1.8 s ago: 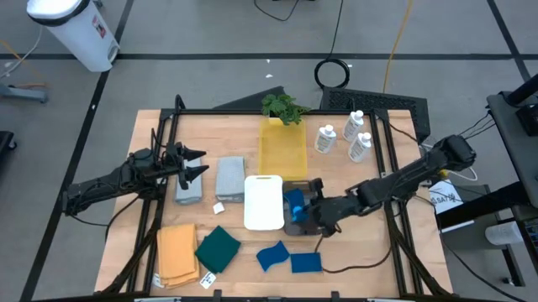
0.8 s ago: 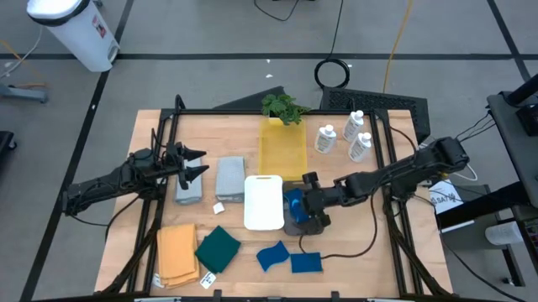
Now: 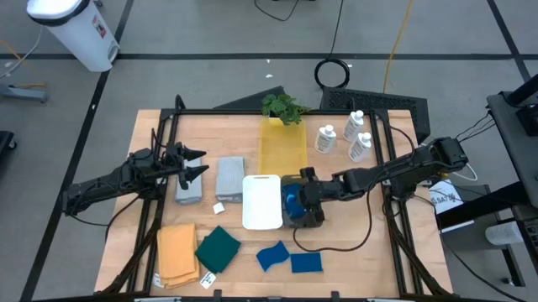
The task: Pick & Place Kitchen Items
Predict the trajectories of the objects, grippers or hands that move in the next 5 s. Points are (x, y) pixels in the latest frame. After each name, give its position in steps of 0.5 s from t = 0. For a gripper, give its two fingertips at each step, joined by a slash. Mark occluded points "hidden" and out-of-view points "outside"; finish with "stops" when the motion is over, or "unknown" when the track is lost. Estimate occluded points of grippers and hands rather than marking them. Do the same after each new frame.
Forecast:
robot's right gripper: (294, 197)/(294, 197) (291, 200)/(290, 194) (289, 203)/(288, 192) (289, 202)/(288, 192) (288, 202)/(287, 192) (280, 216)/(278, 205) (295, 262)/(286, 243) (292, 282)/(287, 264) (307, 277)/(306, 263) (323, 267)/(323, 259) (335, 266)/(335, 264)

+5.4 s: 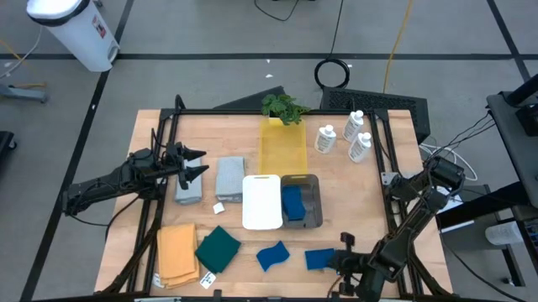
blue sponge: (320, 258) (320, 258) (320, 259) (323, 258) (331, 249) (337, 242) (337, 243) (336, 244) (336, 247) (334, 257) (319, 241)
robot's right gripper: (325, 265)/(325, 264) (316, 284)/(314, 275) (319, 264)/(319, 264) (335, 256)/(335, 256) (339, 243)/(339, 243) (353, 233)/(357, 226) (344, 244)/(350, 236) (346, 238)/(349, 234) (343, 235)/(343, 235) (345, 252)/(345, 252) (326, 231)/(326, 231)

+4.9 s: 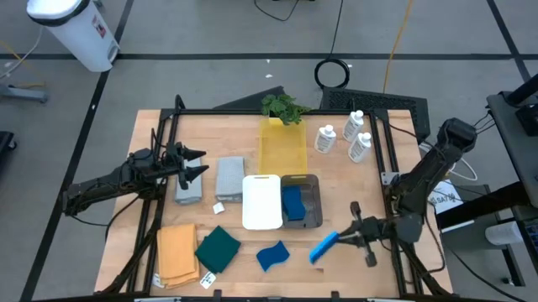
blue sponge: (324, 247) (300, 217) (287, 198) (288, 193) (296, 199) stops
robot's right gripper: (333, 238)/(333, 238) (305, 206)/(305, 206) (299, 194)/(299, 194) (296, 181)/(296, 181) (314, 196)/(314, 196) (309, 197)/(309, 197) (302, 195)/(302, 195) (301, 189)/(301, 189) (300, 190)/(300, 190) (300, 192)/(298, 187) (301, 184)/(300, 174)

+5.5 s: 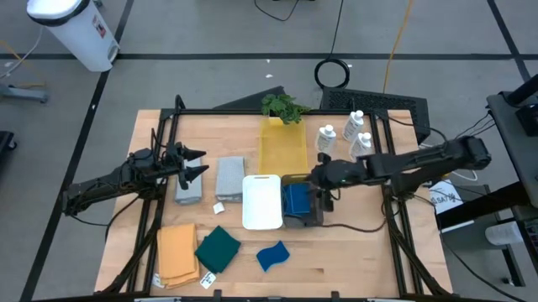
robot's right gripper: (303, 191)/(303, 181) (308, 190)/(308, 180) (318, 186)/(318, 176) (322, 186)/(322, 176) (328, 185)/(327, 176) (332, 185)/(332, 176) (335, 185)/(334, 176) (338, 185)/(337, 177) (339, 184)/(338, 175) stops

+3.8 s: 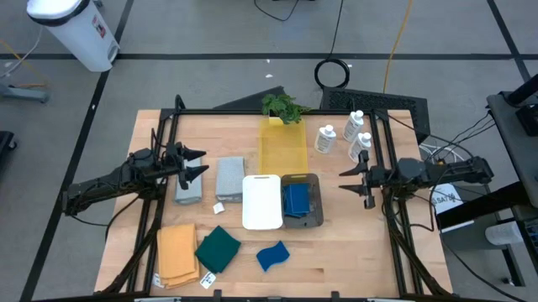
robot's right gripper: (340, 185)/(339, 176) (339, 180)/(339, 172) (339, 181)/(338, 172) (339, 180)/(338, 172) (339, 180)/(338, 172) (339, 179)/(338, 171) (342, 204)/(338, 196) (322, 245)/(318, 235) (284, 282)/(281, 264) (279, 261)/(279, 259) (303, 268)/(303, 267)

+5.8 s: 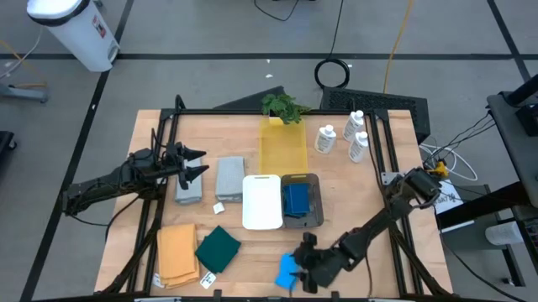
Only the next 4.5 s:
wavy blue sponge: (288, 271) (290, 270) (290, 269) (293, 275) (296, 280) (299, 278) (298, 254) (297, 230) (297, 211) (296, 207)
robot's right gripper: (290, 274)/(291, 259) (295, 267)/(297, 253) (297, 261)/(298, 258) (296, 262)/(296, 262) (300, 271)/(300, 271) (300, 261)/(300, 261) (298, 204)/(298, 204) (300, 197)/(300, 197) (302, 201)/(302, 201) (299, 195)/(299, 193)

